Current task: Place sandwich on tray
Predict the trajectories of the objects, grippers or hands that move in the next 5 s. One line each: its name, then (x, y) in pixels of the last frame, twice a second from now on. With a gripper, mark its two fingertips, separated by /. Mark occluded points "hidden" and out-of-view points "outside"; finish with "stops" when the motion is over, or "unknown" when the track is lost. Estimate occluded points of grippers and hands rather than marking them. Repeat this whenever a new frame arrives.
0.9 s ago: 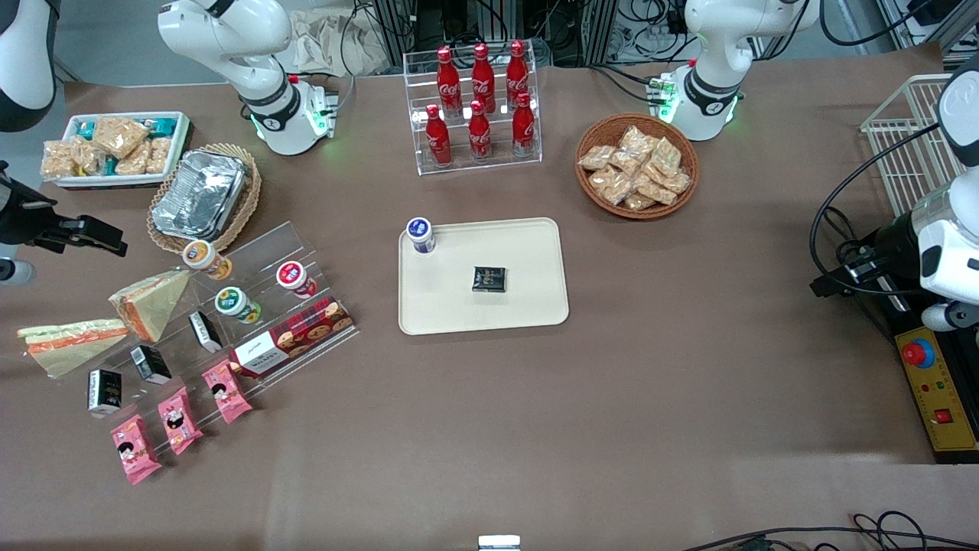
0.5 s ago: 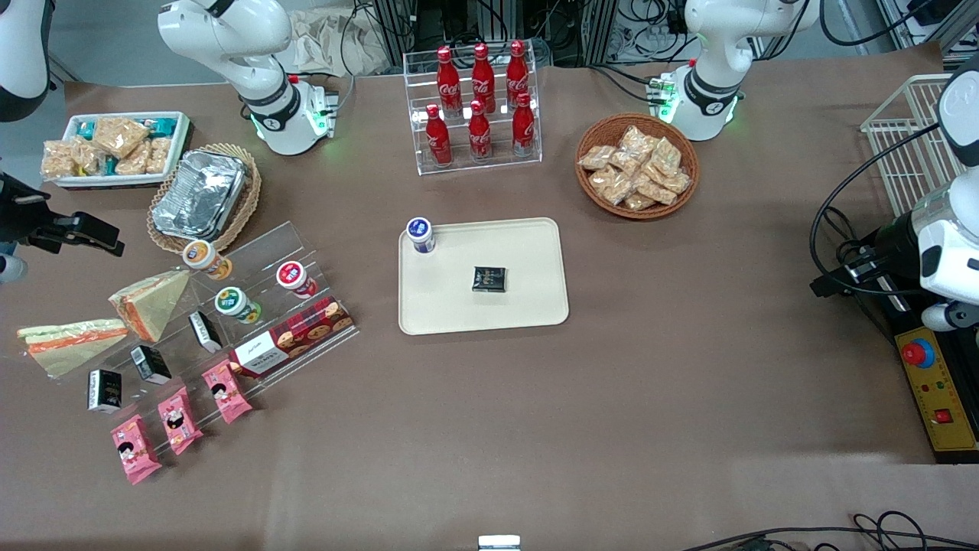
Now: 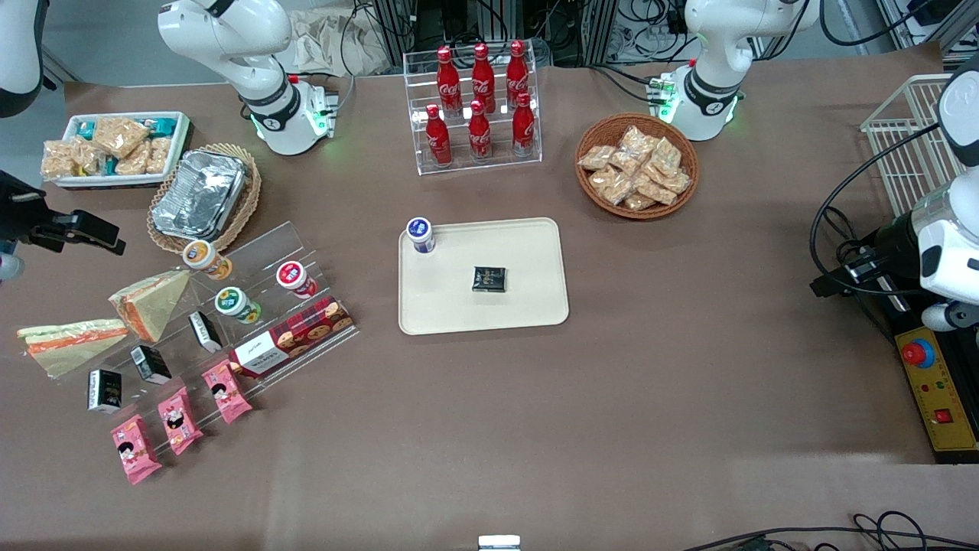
triangular sandwich with orange filling: (73, 343) (73, 343) (73, 343) (73, 343) (73, 343) (73, 343) (73, 343) (73, 340) (117, 331) (161, 323) (268, 316)
gripper: (67, 247)/(122, 250) (58, 245)/(112, 251) (52, 242)/(86, 273) (39, 263)/(53, 304) (51, 306)/(62, 347) (65, 311)/(79, 350) (67, 322)/(79, 354) (67, 333)/(73, 347) (37, 317)/(41, 326) (113, 314)/(122, 319) (266, 298)/(277, 299)

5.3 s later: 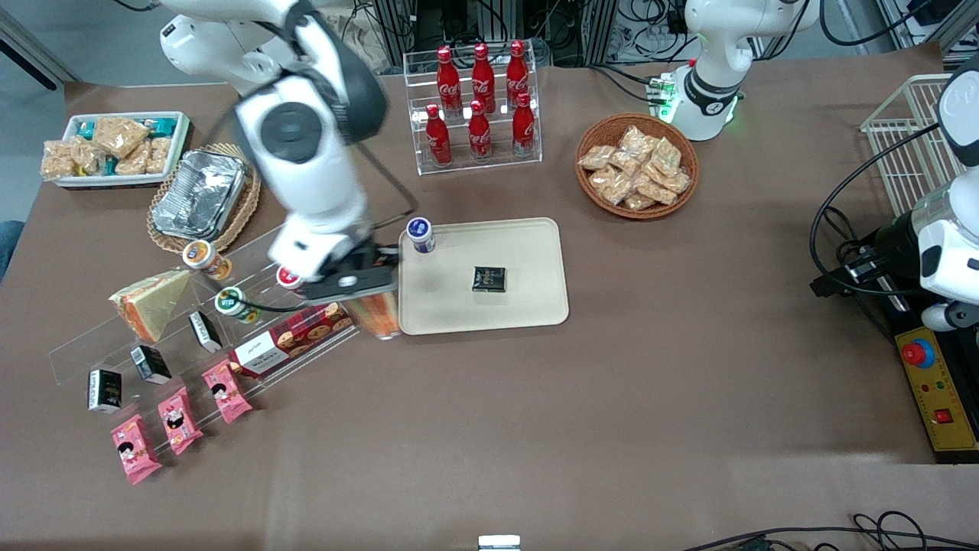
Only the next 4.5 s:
triangular sandwich with orange filling: (375, 312) (459, 302) (504, 300) (487, 310) stops
gripper: (360, 289)/(371, 287) (460, 276)/(467, 272) (491, 299)/(495, 293) (481, 314)/(483, 306) (477, 324)/(482, 300) (475, 322)/(482, 286) (418, 279)/(446, 244) (262, 315)/(315, 296) (117, 286)/(174, 284) (61, 266)/(117, 270)

